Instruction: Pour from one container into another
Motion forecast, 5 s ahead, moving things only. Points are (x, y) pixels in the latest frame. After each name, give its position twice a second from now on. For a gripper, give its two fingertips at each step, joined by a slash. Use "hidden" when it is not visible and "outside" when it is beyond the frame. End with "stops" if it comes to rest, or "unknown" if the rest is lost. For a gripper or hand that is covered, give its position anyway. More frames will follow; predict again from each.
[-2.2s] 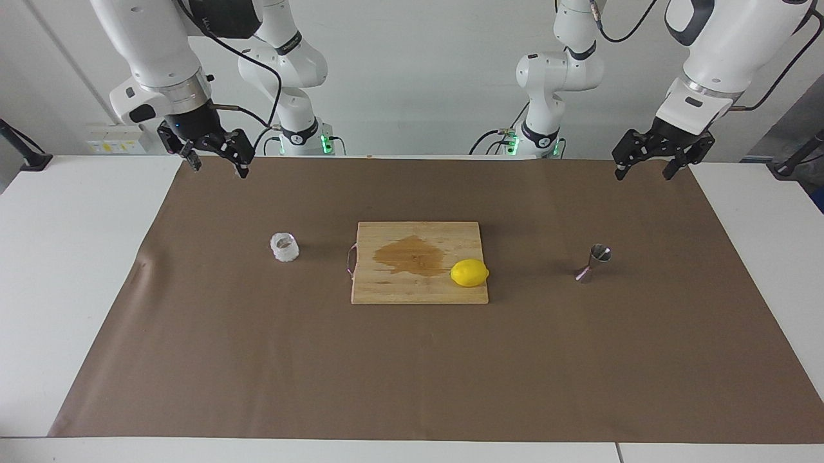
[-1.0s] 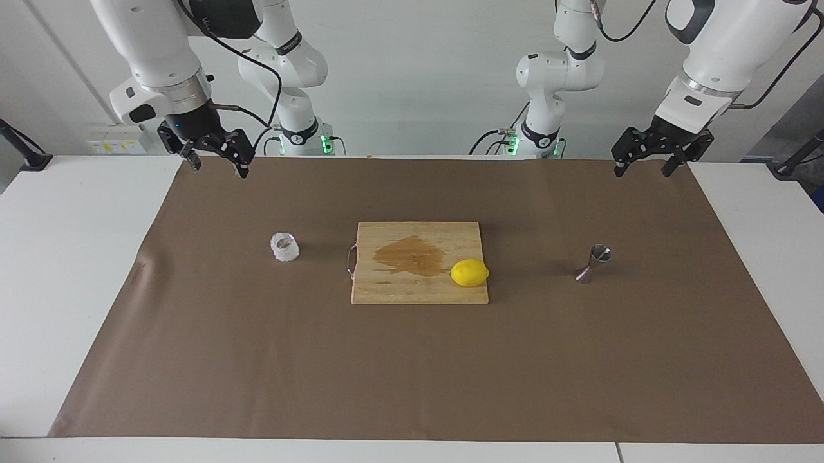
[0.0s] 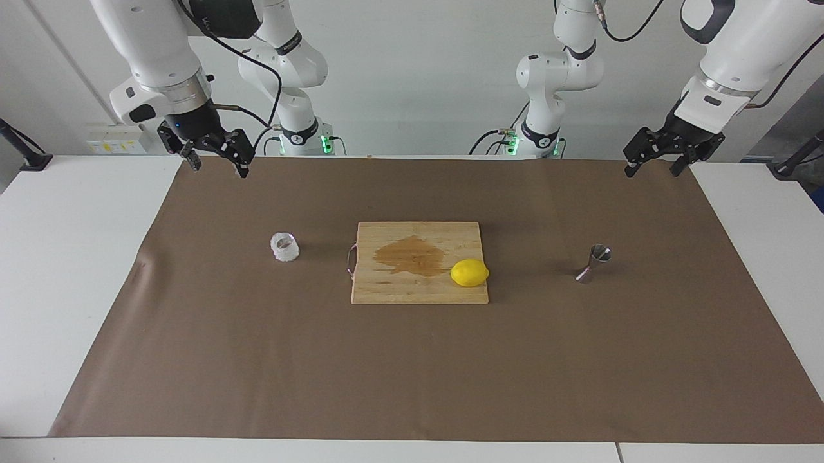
robot's left gripper: (631, 173)/(673, 172) (616, 181)/(642, 175) (616, 212)/(621, 188) (607, 227)/(608, 196) (605, 241)/(602, 209) (630, 266)/(615, 233) (625, 277)/(611, 244) (615, 277)/(602, 244) (607, 271)/(595, 239) stops

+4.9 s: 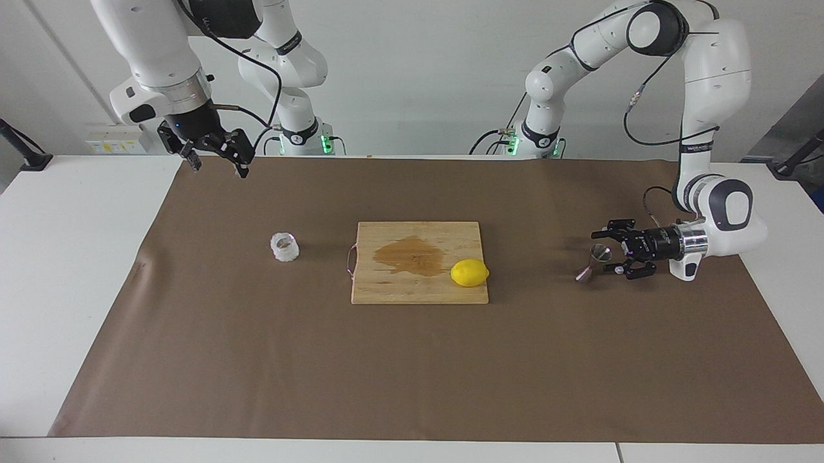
metal jigger: (594, 264) (594, 264) (594, 264) (593, 264) (590, 263) (578, 260) (541, 252) (489, 249) (440, 253) (408, 252) (400, 253)
robot's left gripper: (606, 268)/(595, 238) (603, 267)/(594, 240) (601, 265)/(593, 243) (600, 264)/(593, 245) (600, 264)/(594, 247) (588, 261)/(582, 244) (552, 249)/(549, 231) (493, 251)/(491, 233) (441, 254)/(439, 236) (409, 254)/(407, 236) (398, 254)/(396, 238)

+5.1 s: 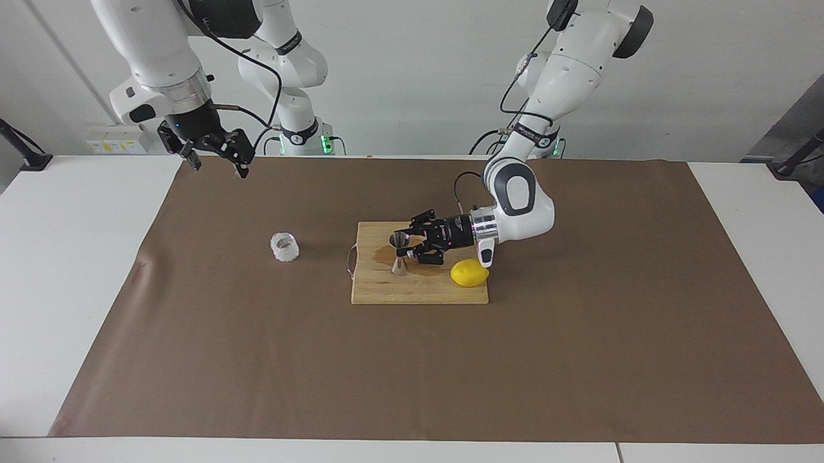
robot's left gripper: (398, 254)/(396, 238) (390, 251)/(388, 235) (389, 252)/(387, 236) (390, 253)/(388, 237) (399, 260)/(394, 232) (420, 261)/(420, 236) (455, 258)/(464, 241) (487, 263)/(509, 254) (515, 253)/(547, 246) (534, 228)/(571, 222) (587, 208)/(627, 206)

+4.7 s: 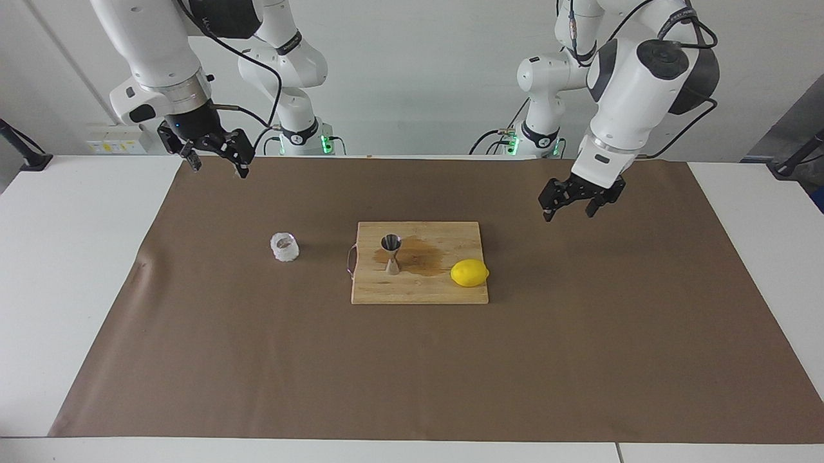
robot's left gripper: (548, 218)/(586, 214) (599, 205)/(641, 205) (617, 199)/(658, 200) (622, 173)/(665, 173) (623, 171)/(665, 171) stops

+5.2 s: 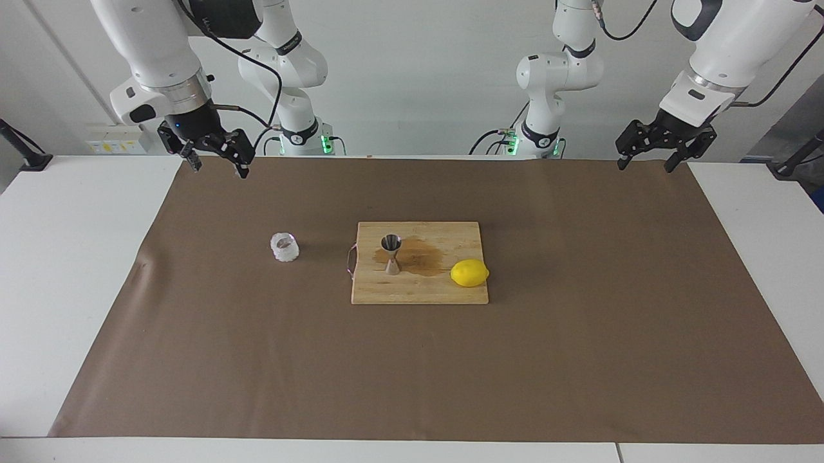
robot's right gripper: (200, 167)/(244, 174) (200, 167)/(244, 174) (200, 167)/(244, 174) (202, 166)/(246, 172) (210, 187)/(256, 177) (236, 211)/(269, 187) (238, 237)/(260, 208) (259, 255)/(271, 226) (269, 258)/(278, 230) (278, 261)/(285, 232) (285, 261)/(290, 238)

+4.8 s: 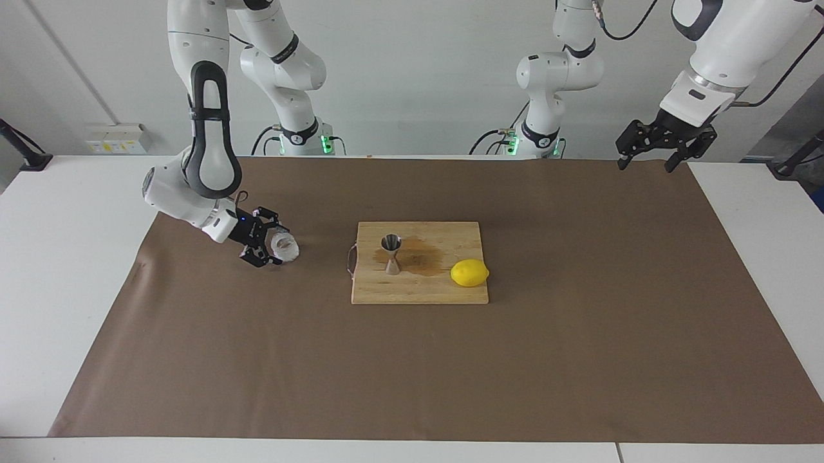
small translucent cup: (285, 247) (291, 249) (298, 251) (307, 252) (333, 253) (355, 251) (366, 248) stops
robot's right gripper: (282, 262)/(288, 234) (289, 258)/(292, 243) (292, 262)/(296, 247) (306, 266)/(311, 250) (339, 268)/(345, 252) (349, 266)/(355, 250) (361, 263)/(364, 248) (367, 258)/(368, 244) (365, 257)/(364, 243) (368, 257)/(363, 243) (361, 258)/(356, 245)

